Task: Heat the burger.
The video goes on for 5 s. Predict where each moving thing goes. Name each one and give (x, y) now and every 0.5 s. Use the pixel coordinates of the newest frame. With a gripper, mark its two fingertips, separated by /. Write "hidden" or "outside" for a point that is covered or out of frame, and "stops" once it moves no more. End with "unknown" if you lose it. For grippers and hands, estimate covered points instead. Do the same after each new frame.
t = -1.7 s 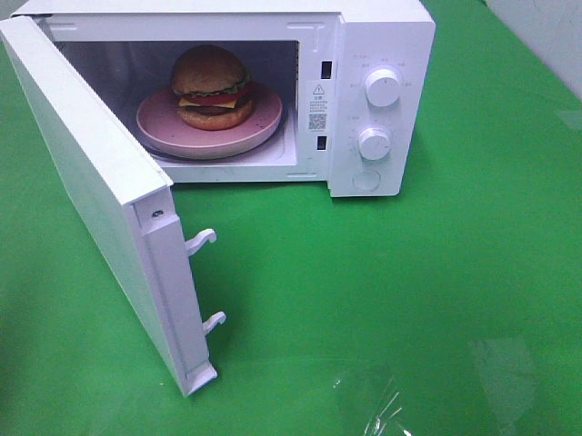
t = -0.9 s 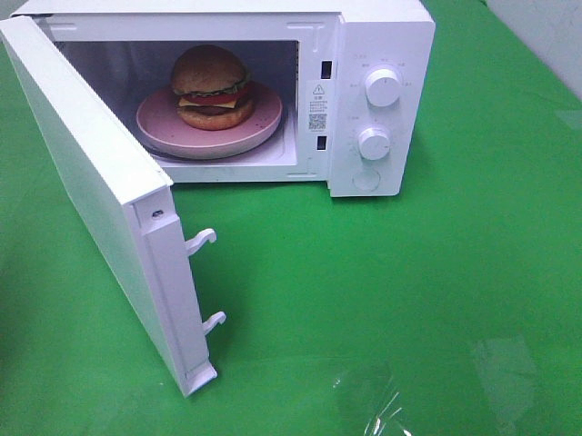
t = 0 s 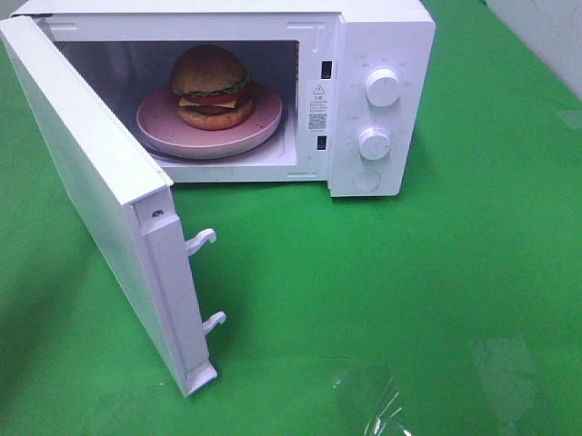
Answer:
white microwave door: (104, 194) (114, 190) (162, 156) (182, 123) (185, 114) stops
left gripper: outside (69, 155)/(81, 191) (124, 142)/(139, 176) (169, 116)/(191, 144) (209, 98)/(234, 121) (259, 89)/(283, 115) (266, 103)/(292, 126) (264, 173)/(279, 198) (155, 221)/(161, 264) (15, 243)/(18, 309) outside

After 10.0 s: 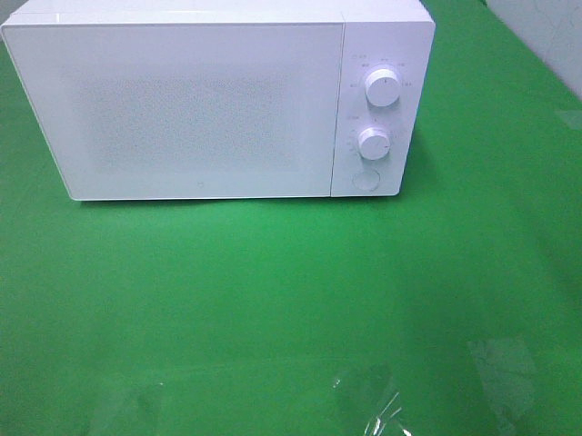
right gripper: outside (528, 143)/(541, 98) (473, 141)/(511, 117) (403, 140)/(473, 142) (369, 142)/(444, 143) (365, 132)/(431, 135) (343, 138)/(409, 138) (344, 136)/(406, 138) (342, 138)/(403, 139) (339, 144)/(397, 144) (350, 141)/(393, 144)

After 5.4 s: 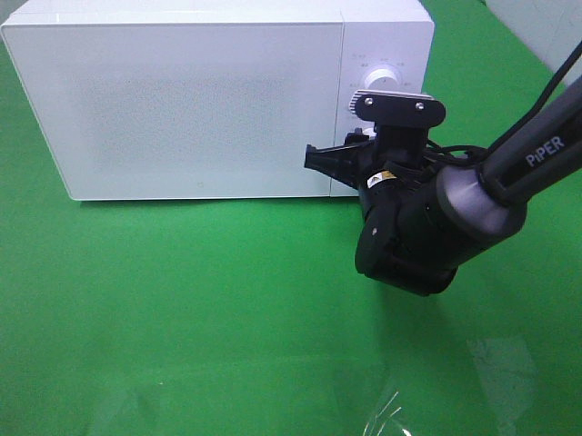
right gripper: (358, 138)/(389, 144) (372, 129)/(376, 158) (295, 114)/(315, 182) (300, 120)/(321, 186) (306, 126)/(327, 190) (306, 141)/(337, 189) (286, 161)/(318, 166) (320, 179)/(343, 152) (412, 212)/(447, 166) (509, 251)/(566, 189) outside

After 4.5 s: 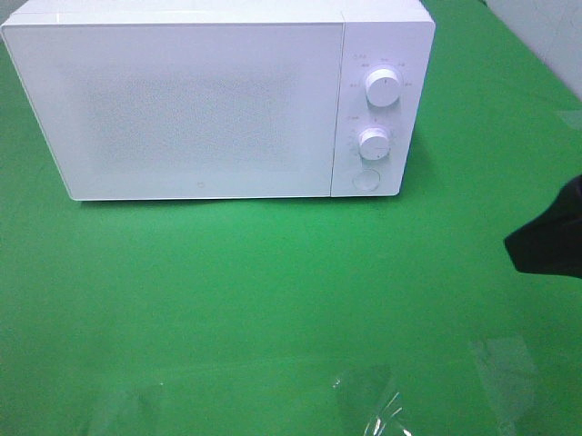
right gripper: (509, 251)/(566, 189) outside outside outside outside outside outside (547, 109)/(577, 141) (510, 112)/(547, 107) (437, 163)/(456, 133) (384, 208)/(406, 170)

